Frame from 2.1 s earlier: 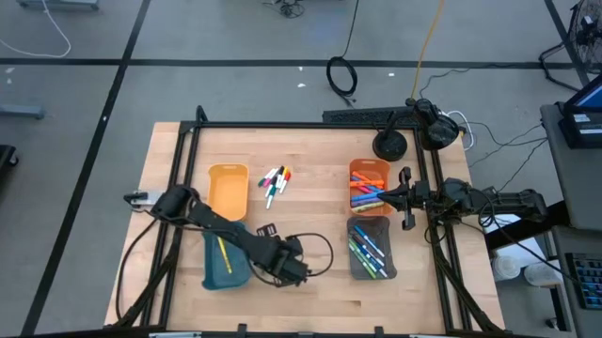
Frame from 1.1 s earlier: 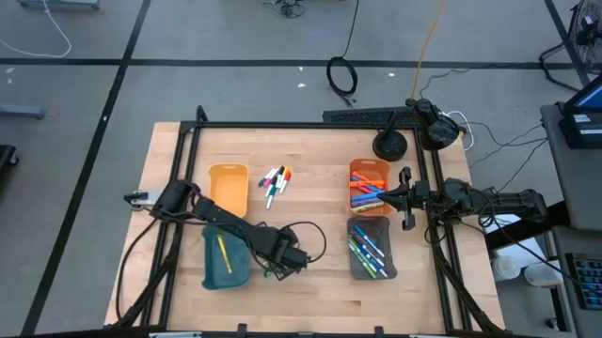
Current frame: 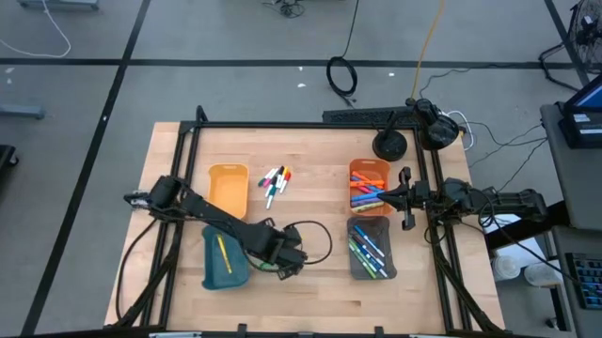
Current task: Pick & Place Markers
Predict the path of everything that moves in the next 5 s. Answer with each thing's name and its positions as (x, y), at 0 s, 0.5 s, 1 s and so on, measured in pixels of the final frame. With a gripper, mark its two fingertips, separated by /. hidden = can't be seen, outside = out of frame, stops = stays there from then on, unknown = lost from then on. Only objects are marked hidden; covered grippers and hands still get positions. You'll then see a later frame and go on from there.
yellow pen: hidden (270, 245) (237, 249) (223, 258) (226, 259) (233, 268) hidden hidden (233, 268) stops
robot's left gripper: (281, 248)/(282, 249) (266, 242)/(267, 244) (226, 257)/(228, 258) (213, 262)/(217, 263) (215, 259)/(220, 261) (221, 253)/(226, 257) (243, 245)/(247, 250) (271, 245)/(274, 251) (294, 255)/(294, 261) (292, 259)/(292, 266) (284, 255)/(286, 261)

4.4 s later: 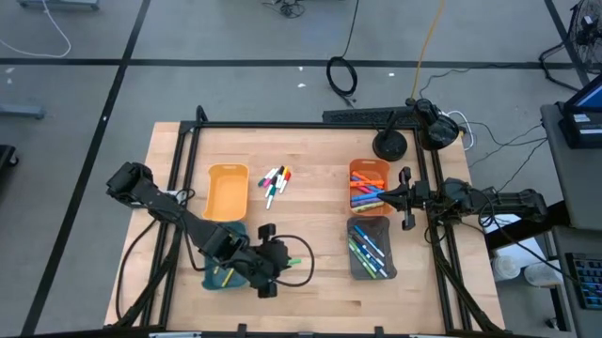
robot's left gripper: (292, 259)/(292, 266) (286, 256)/(287, 262) (283, 256)/(284, 262) (286, 264)/(287, 270) (283, 263)/(284, 269) (277, 259)/(278, 265) stops

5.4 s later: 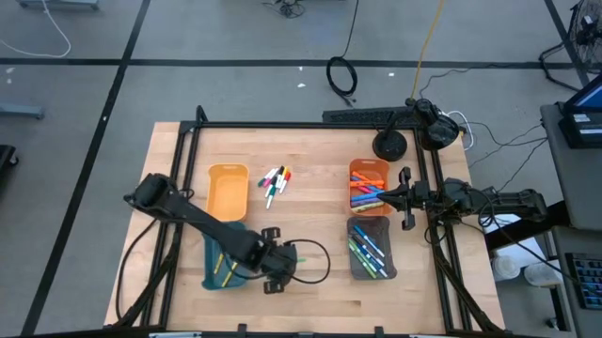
green pen: (283, 262) hidden hidden hidden hidden (234, 254) (234, 254) hidden (234, 254) stops
robot's left gripper: (286, 261)/(286, 263) (269, 255)/(270, 257) (230, 249)/(232, 250) (216, 246)/(219, 247) (221, 250)/(223, 250) (220, 249)/(223, 250) (222, 247)/(232, 252) (258, 249)/(265, 261) (307, 275)/(301, 296) (262, 214)/(259, 234) (260, 208)/(257, 225)

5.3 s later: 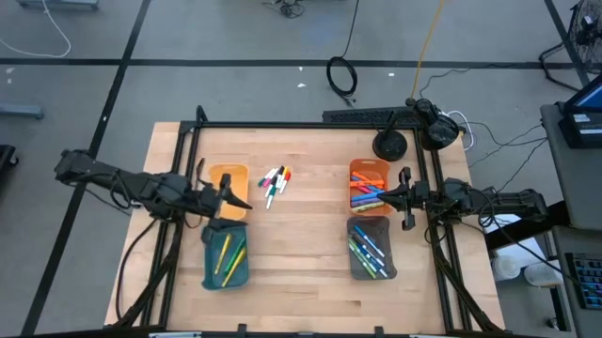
robot's left gripper: (253, 209)/(249, 224) (229, 195)/(224, 210) (233, 197)/(229, 211) (235, 201)/(232, 215) (236, 201)/(232, 215) (236, 201)/(232, 215) (229, 194)/(226, 209) (225, 191)/(222, 207) (252, 165)/(257, 177) (279, 171)/(288, 180) (267, 192)/(278, 197)

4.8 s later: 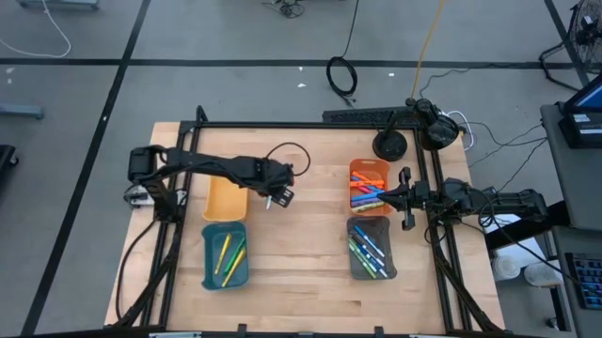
robot's left gripper: (270, 187)/(280, 193) (266, 193)/(277, 198) (270, 197)/(280, 201) (271, 197)/(279, 201) (275, 199)/(276, 199) (274, 200)/(278, 202) (283, 189)/(285, 192) (301, 188)/(301, 188) (285, 198)/(291, 207) (274, 196)/(282, 205) (271, 201)/(279, 209)

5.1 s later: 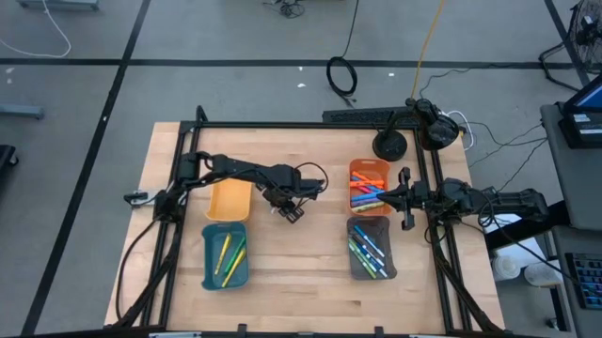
white marker with green cap: (275, 201) (279, 202) hidden hidden hidden hidden (245, 205) stops
robot's left gripper: (274, 201)/(282, 209) (282, 207)/(283, 208) (283, 205)/(284, 206) (270, 190)/(272, 192) (241, 187)/(242, 188) (226, 196)/(230, 198) (225, 194)/(233, 198) (262, 170)/(269, 175) (268, 159)/(276, 164) (273, 175)/(280, 180) (268, 170)/(275, 175)

